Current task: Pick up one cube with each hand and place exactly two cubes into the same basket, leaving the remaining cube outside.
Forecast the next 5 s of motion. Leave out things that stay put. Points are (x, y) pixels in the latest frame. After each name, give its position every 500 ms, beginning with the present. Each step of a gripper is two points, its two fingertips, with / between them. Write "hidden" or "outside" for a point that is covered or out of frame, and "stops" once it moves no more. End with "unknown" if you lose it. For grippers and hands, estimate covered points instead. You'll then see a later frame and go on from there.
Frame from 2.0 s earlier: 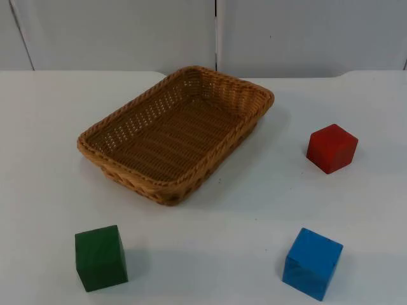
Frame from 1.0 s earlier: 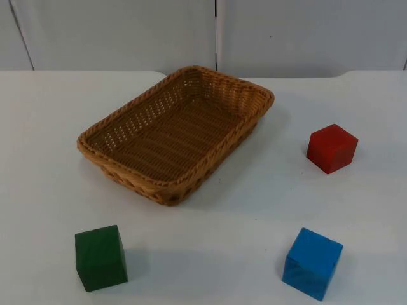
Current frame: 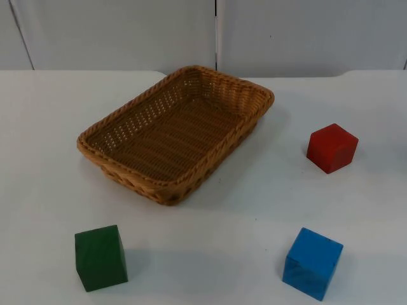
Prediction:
green cube: (101, 258) (101, 258) (101, 258) (101, 258) (101, 258) (101, 258) (101, 258) (101, 258) (101, 250) (99, 199) (91, 137)
red cube: (332, 148) (332, 148) (332, 148) (332, 148) (332, 148) (332, 148) (332, 148) (333, 148) (339, 136) (351, 90) (357, 62)
robot's left gripper: outside outside outside/(26, 137) (34, 171)/(93, 187) (49, 209)/(112, 212) (60, 243)/(122, 244) (78, 257)/(139, 260) (78, 258)/(139, 262) (90, 263)/(124, 264) (90, 193)/(126, 192) (79, 132)/(116, 131)
robot's right gripper: outside outside (369, 35)/outside (329, 92)/(372, 79) (322, 108)/(363, 94) (314, 119)/(354, 106) (309, 148)/(347, 134) (313, 153)/(342, 143) (320, 144)/(340, 136) (331, 85)/(354, 77) (338, 59)/(361, 51)

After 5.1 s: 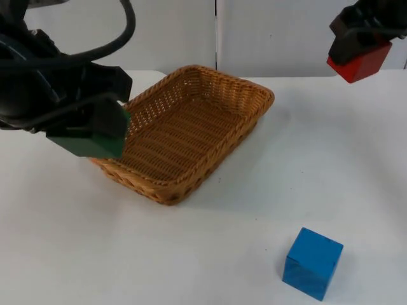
green cube: (89, 125) (90, 110) (105, 106) (122, 115) (135, 129) (149, 143) (154, 148) (155, 149) (157, 151) stops
red cube: (359, 56) (357, 53) (335, 43) (300, 50) (266, 72) (232, 94) (218, 106) (218, 112) stops
robot's left gripper: (79, 129)/(116, 128) (80, 115)/(117, 115) (86, 107)/(122, 107) (120, 117)/(151, 122) (140, 129)/(167, 137) (145, 139)/(169, 149) (145, 144)/(169, 154) (145, 144)/(169, 154) (137, 119)/(177, 135) (115, 18)/(164, 34) outside
robot's right gripper: (338, 59)/(361, 51) (337, 57)/(360, 49) (319, 48)/(342, 40) (280, 23)/(302, 14) (209, 56)/(229, 48) (204, 98)/(223, 91) (203, 107)/(222, 100) (200, 108)/(222, 101) (196, 55)/(223, 48) outside outside

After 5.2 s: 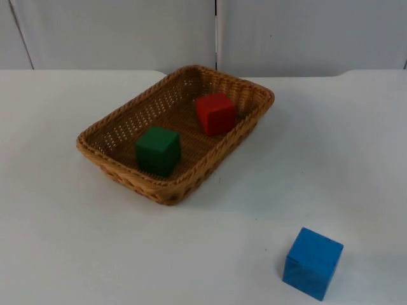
robot's left gripper: outside outside/(115, 3) (30, 27)/(91, 45) outside/(54, 35) outside outside outside outside outside outside outside
robot's right gripper: outside outside (234, 10)/(266, 5) (285, 31)/(319, 23) (341, 39)/(377, 27) outside outside outside outside outside outside

